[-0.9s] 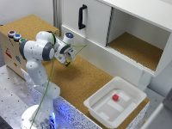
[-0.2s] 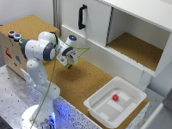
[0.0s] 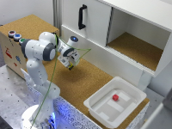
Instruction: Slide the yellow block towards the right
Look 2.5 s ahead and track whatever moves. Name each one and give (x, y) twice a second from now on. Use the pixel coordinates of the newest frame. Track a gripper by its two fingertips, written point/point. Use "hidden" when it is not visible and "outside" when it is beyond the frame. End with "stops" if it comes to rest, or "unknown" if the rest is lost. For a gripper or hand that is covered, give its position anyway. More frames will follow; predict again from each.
yellow block: (71, 67) (74, 68) (76, 70) (78, 72) (80, 73) (81, 74)
gripper: (69, 62)/(69, 61) (73, 64)/(73, 64) (75, 65)/(75, 65) (78, 68)/(78, 68) (80, 69)/(80, 69) (81, 69)/(81, 69)

